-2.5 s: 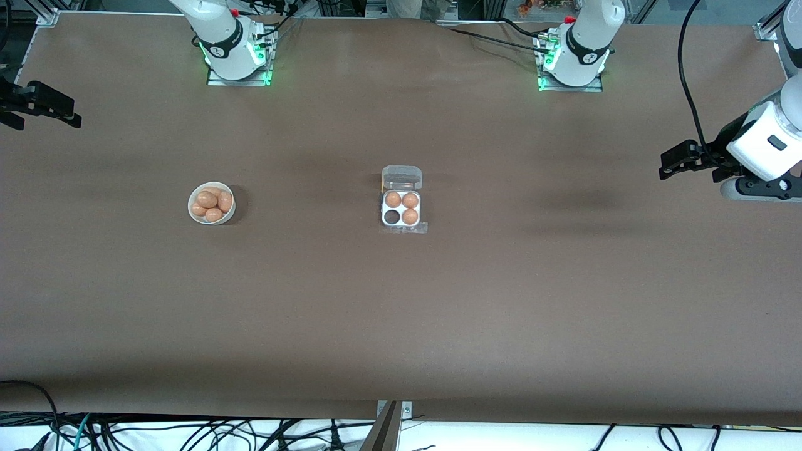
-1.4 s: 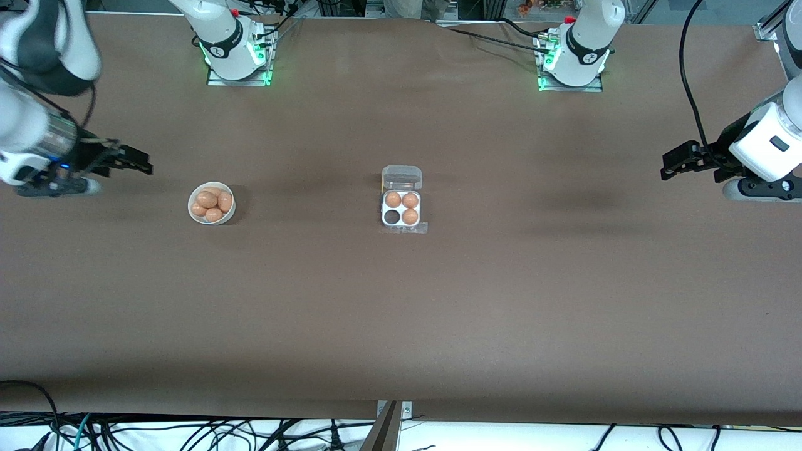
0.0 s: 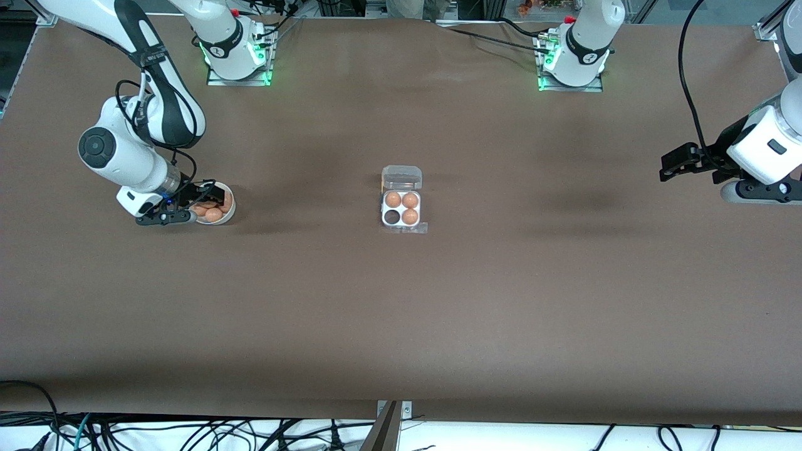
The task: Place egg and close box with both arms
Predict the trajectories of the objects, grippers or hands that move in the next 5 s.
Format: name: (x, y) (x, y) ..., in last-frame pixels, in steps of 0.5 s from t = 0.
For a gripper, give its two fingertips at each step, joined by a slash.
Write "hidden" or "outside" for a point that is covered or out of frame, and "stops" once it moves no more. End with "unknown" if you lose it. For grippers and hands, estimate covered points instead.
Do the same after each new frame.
brown egg: (207, 199) (206, 200) (204, 200) (156, 177) (130, 158) (207, 176) (330, 204) (390, 209) hidden hidden hidden
robot's left gripper: (663, 177)/(712, 178) (662, 178)/(710, 180) (660, 180)/(709, 182) (659, 180)/(708, 182) (658, 180)/(707, 182) (658, 180)/(706, 182) (657, 180)/(706, 182) (657, 180)/(705, 182) (646, 179)/(695, 182) (627, 176)/(676, 180) (591, 164)/(638, 171)
robot's right gripper: (188, 205)/(220, 203) (195, 204)/(218, 202) (197, 203)/(213, 202) (157, 185)/(176, 183) (98, 150)/(121, 149) (205, 179)/(226, 180) (313, 206)/(333, 207) (373, 213)/(391, 213) (377, 216)/(395, 217) (379, 216)/(397, 218) (372, 216)/(406, 219)

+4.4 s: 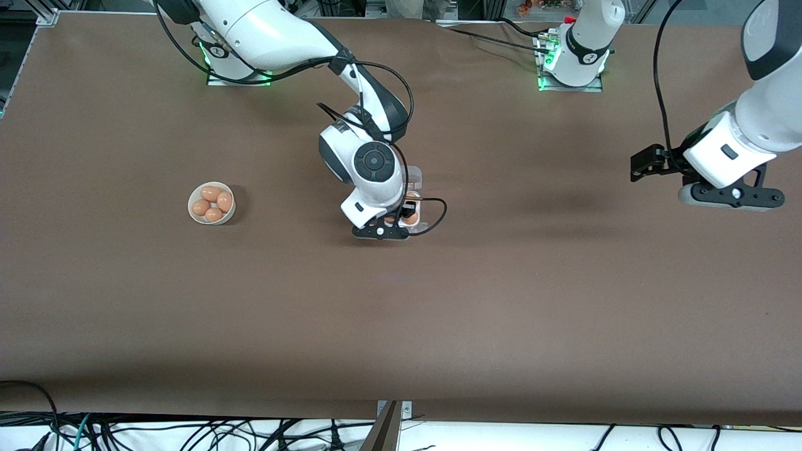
robot's left gripper: (634, 177)/(682, 182) (602, 169)/(649, 174) (520, 151)/(560, 156) (464, 141)/(472, 141) (421, 136)/(424, 136) (401, 145)/(403, 145) (404, 174)/(407, 173) (451, 203)/(466, 200) (545, 236)/(589, 231) (644, 244)/(695, 242) (694, 207)/(749, 203)
robot's right gripper: (379, 216)/(396, 217) (373, 215)/(407, 218) (323, 206)/(362, 210) (203, 193)/(248, 194) (97, 183)/(143, 184) (73, 164)/(118, 166) (63, 163)/(107, 164) (55, 155)/(99, 156) (51, 151)/(97, 152) (48, 144)/(94, 145) (47, 142)/(93, 142)

